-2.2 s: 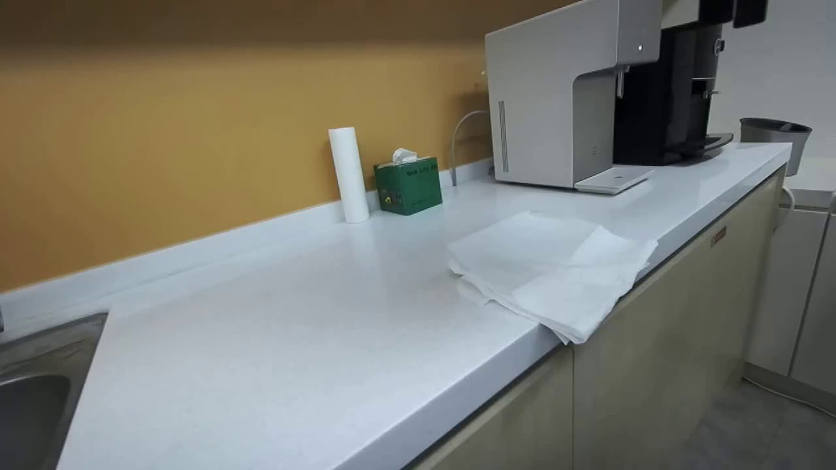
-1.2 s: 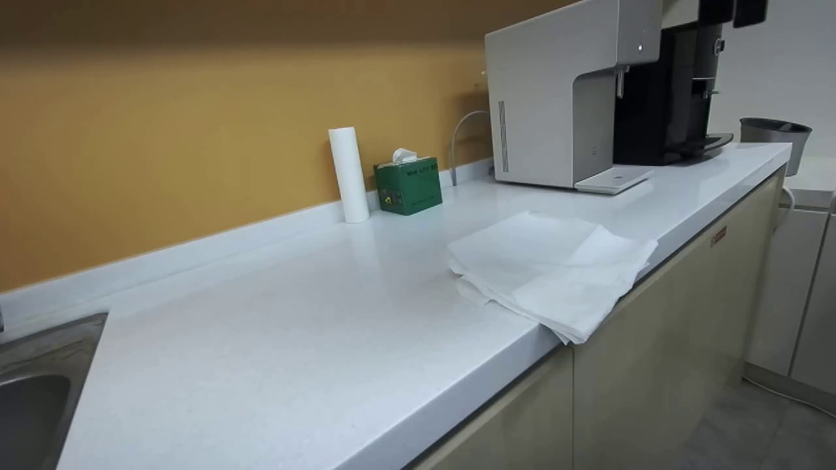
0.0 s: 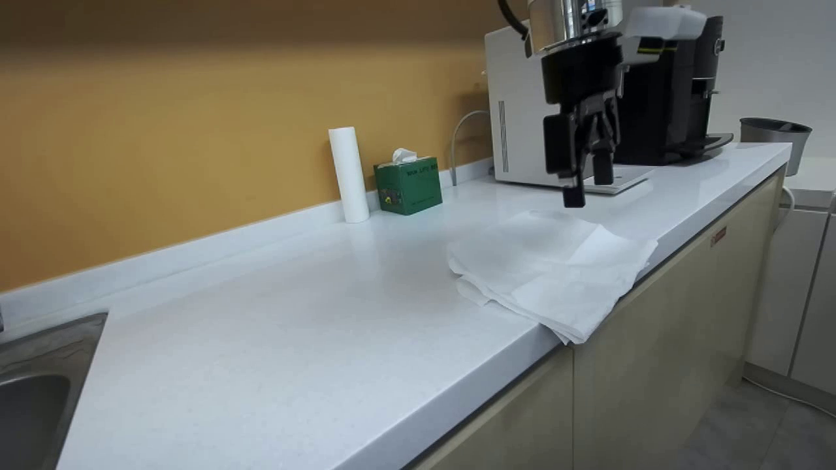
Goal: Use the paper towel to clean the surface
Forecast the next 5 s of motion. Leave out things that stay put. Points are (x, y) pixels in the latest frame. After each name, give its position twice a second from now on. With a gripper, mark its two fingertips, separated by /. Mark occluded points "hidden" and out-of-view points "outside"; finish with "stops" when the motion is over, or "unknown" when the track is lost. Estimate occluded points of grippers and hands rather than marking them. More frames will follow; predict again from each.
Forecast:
white paper towel sheet: (551, 268) (549, 268) (546, 269) (544, 268) (547, 259) (555, 247) (557, 239) (562, 216) (554, 202) (499, 211) (462, 228)
gripper: (600, 185)/(574, 206) (539, 220)/(513, 243) (515, 240)/(489, 264) (505, 259)/(486, 278) (500, 261)/(493, 267) (519, 237)/(518, 238) (517, 235)/(516, 235) (524, 218)/(523, 218) (528, 203)/(526, 203) (476, 210)/(475, 210) (431, 229)/(430, 229)

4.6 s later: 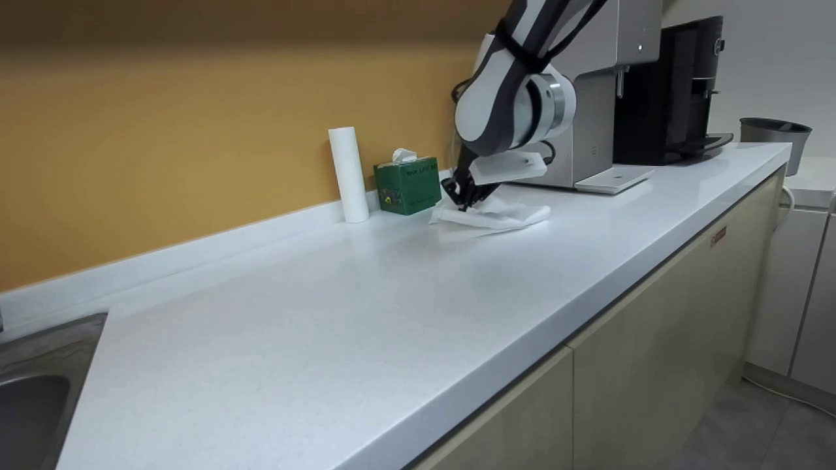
white paper towel sheet: (487, 213) (466, 230) (507, 229) (568, 214) (624, 211) (640, 220) (602, 243) (545, 272) (496, 266) (457, 244) (455, 225)
gripper: (464, 213)/(462, 213) (432, 232)/(430, 232) (472, 233)/(471, 234) (532, 216)/(531, 216) (586, 208)/(585, 209) (605, 219)/(603, 220) (557, 241)/(556, 242) (495, 271)/(494, 272) (456, 265)/(454, 265) (421, 244)/(419, 245) (415, 228)/(414, 229)

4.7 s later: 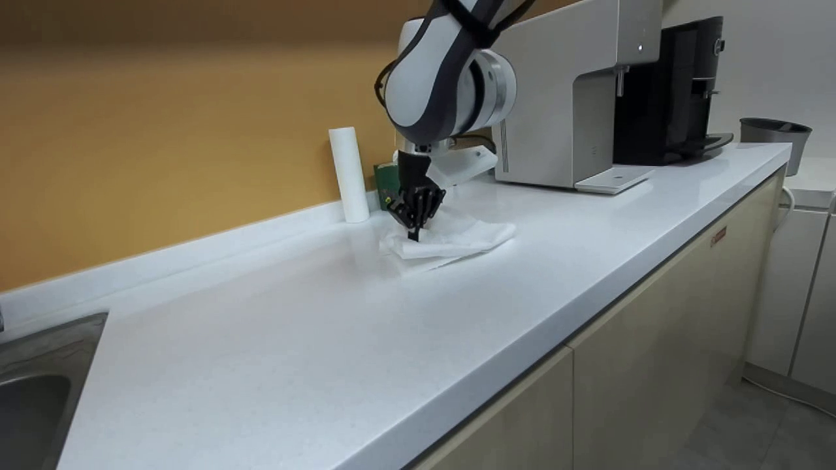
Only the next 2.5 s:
white paper towel sheet: (445, 236) (460, 220) (495, 210) (536, 215) (552, 221) (560, 226)
gripper: (414, 239)/(413, 240) (427, 221)/(425, 222) (468, 210)/(467, 211) (502, 216)/(500, 217) (539, 227)/(538, 228) (539, 224)/(530, 229)

